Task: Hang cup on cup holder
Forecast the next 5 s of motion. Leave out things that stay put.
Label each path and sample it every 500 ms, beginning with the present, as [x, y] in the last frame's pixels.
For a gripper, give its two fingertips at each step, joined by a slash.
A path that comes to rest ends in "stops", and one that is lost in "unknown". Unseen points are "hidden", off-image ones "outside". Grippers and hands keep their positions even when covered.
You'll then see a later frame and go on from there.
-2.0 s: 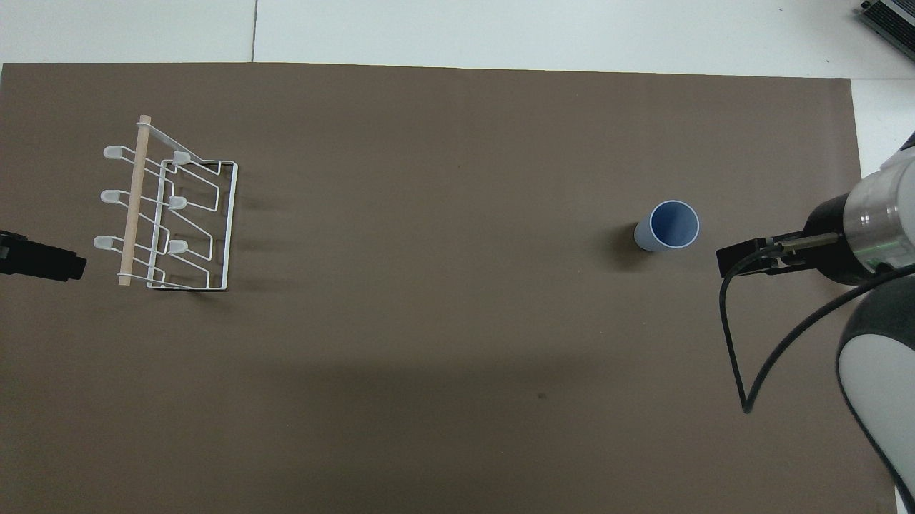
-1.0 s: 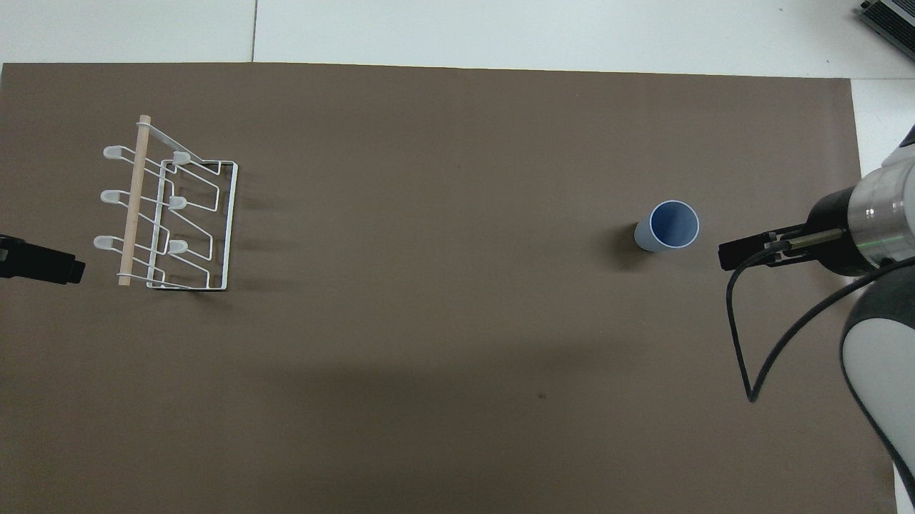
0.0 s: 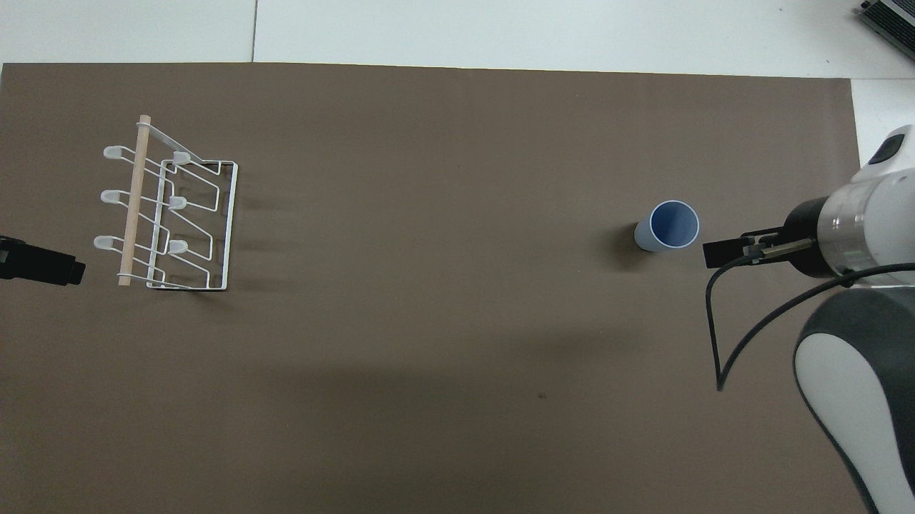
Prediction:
blue plastic cup: [666, 226] [666, 226] [666, 226] [666, 226] [666, 226] [671, 222] [703, 214] [703, 222] [667, 236] [600, 254] [465, 262]
robot's left gripper: [72, 272]/outside [73, 272]/outside [73, 272]/outside [72, 273]/outside [73, 273]/outside [73, 273]/outside [72, 273]/outside [63, 278]/outside [71, 281]/outside [122, 273]/[71, 223] [181, 288]/[154, 212]
robot's right gripper: [739, 243]/[676, 254] [706, 231]/[649, 240] [666, 226]/[615, 233] [655, 225]/[617, 229] [643, 227]/[640, 228] [648, 227]/[645, 227] [695, 210]/[690, 211] [707, 221]/[703, 221] [615, 243]/[612, 243] [540, 253]/[537, 251] [425, 233]/[423, 229]

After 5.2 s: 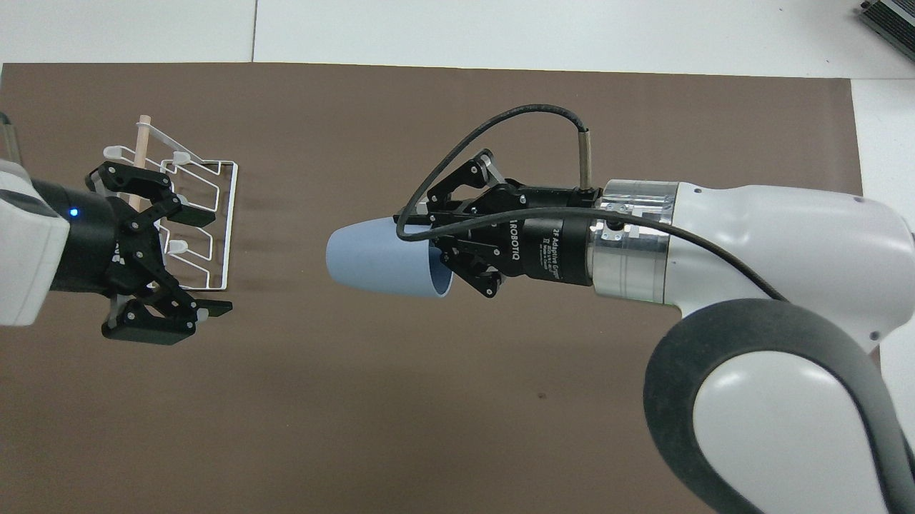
blue plastic cup: [389, 257] [383, 253] [338, 254] [337, 244] [336, 240] [335, 243] [335, 245] [345, 248] [352, 250] [343, 248] [227, 214]
robot's left gripper: [221, 303]/[206, 222] [253, 291]/[244, 209] [270, 283]/[260, 199] [270, 274]/[257, 185] [311, 290]/[304, 200] [324, 291]/[317, 200] [329, 280]/[321, 205] [338, 286]/[330, 213] [335, 287]/[326, 215] [267, 266]/[257, 198] [158, 240]/[151, 172]
robot's right gripper: [398, 222]/[397, 217] [392, 218]/[392, 212] [355, 217]/[355, 211] [357, 207]/[357, 201] [355, 203]/[355, 197] [352, 206]/[352, 199] [353, 209]/[352, 203] [358, 216]/[358, 179] [362, 225]/[363, 166] [365, 235]/[365, 157] [383, 234]/[357, 179]

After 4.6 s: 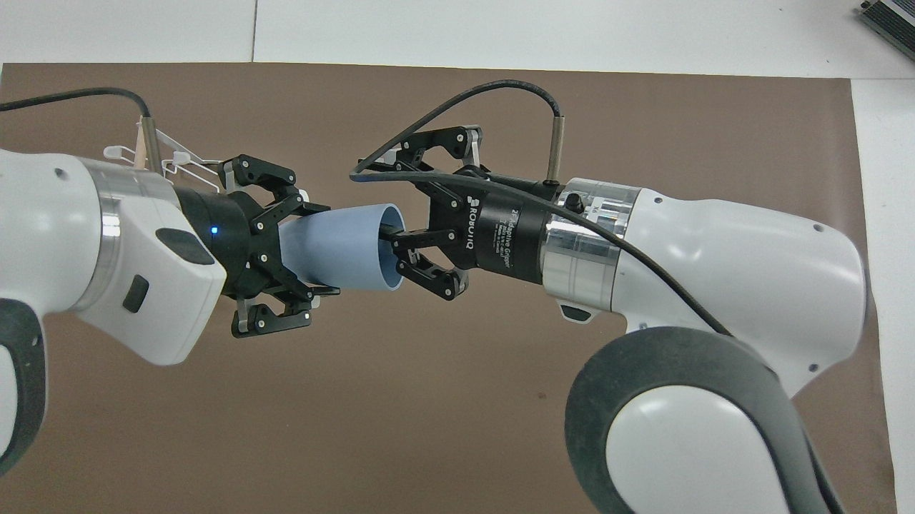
blue plastic cup: [342, 247] [203, 207] [149, 167] [119, 118] [138, 139] [142, 142] [150, 147] [152, 148] [145, 143] [142, 140] [136, 140]
robot's left gripper: [250, 265]/[241, 197] [145, 232]/[140, 165] [143, 171]/[155, 111] [100, 144]/[115, 84] [127, 169]/[135, 112] [133, 169]/[140, 115] [140, 174]/[148, 123] [142, 176]/[151, 125] [133, 166]/[144, 115] [133, 160]/[144, 109] [127, 163]/[138, 114]
robot's right gripper: [366, 235]/[365, 157] [391, 239]/[359, 192] [489, 270]/[436, 265] [611, 256]/[557, 272] [701, 240]/[627, 253] [719, 221]/[641, 232] [747, 207]/[670, 213] [736, 199]/[660, 205] stops

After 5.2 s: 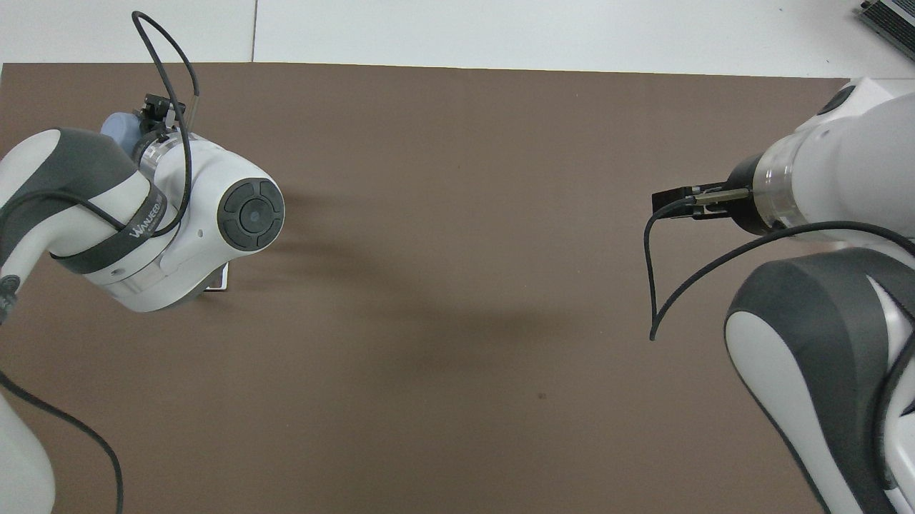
blue plastic cup: [133, 140] hidden hidden [207, 173] stops
robot's left gripper: [126, 163]/[137, 114] [126, 167]/[139, 111] [119, 175]/[126, 110] [134, 221]/[112, 148] [115, 293]/[65, 232] [143, 305]/[71, 267] [126, 277]/[49, 250] [125, 268]/[48, 243] [125, 262]/[48, 238] [126, 265]/[49, 241] [110, 266]/[33, 246]
robot's right gripper: [737, 203]/[663, 208] [737, 204]/[663, 209] [738, 205]/[664, 210] [738, 205]/[663, 210] [738, 206]/[663, 211] [738, 206]/[663, 211] [738, 206]/[663, 211] [749, 204]/[674, 208] [757, 204]/[682, 206] [756, 212]/[682, 215] [762, 250]/[686, 253]

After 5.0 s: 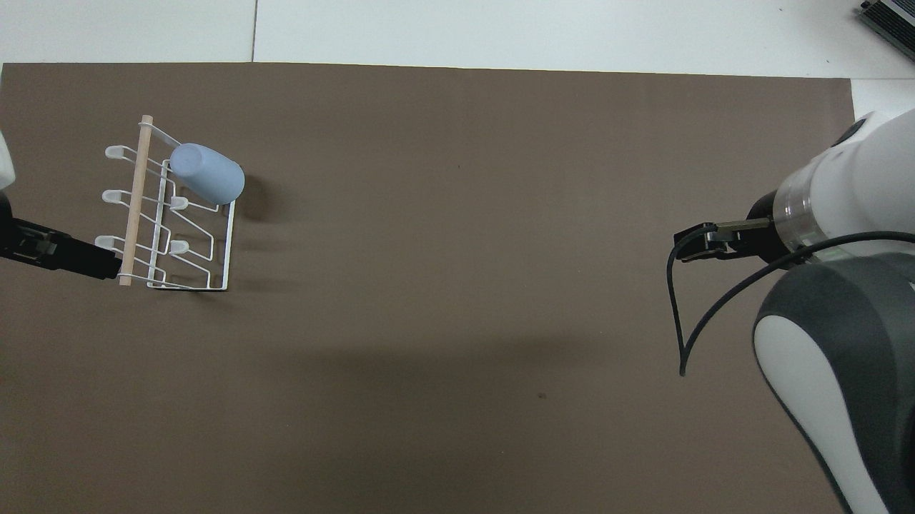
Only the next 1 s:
robot's left gripper: [110, 266]/[33, 246] [97, 261]/[21, 244] [90, 261]/[13, 245]
robot's right gripper: [762, 250]/[686, 254] [768, 251]/[692, 254] [792, 250]/[715, 249]

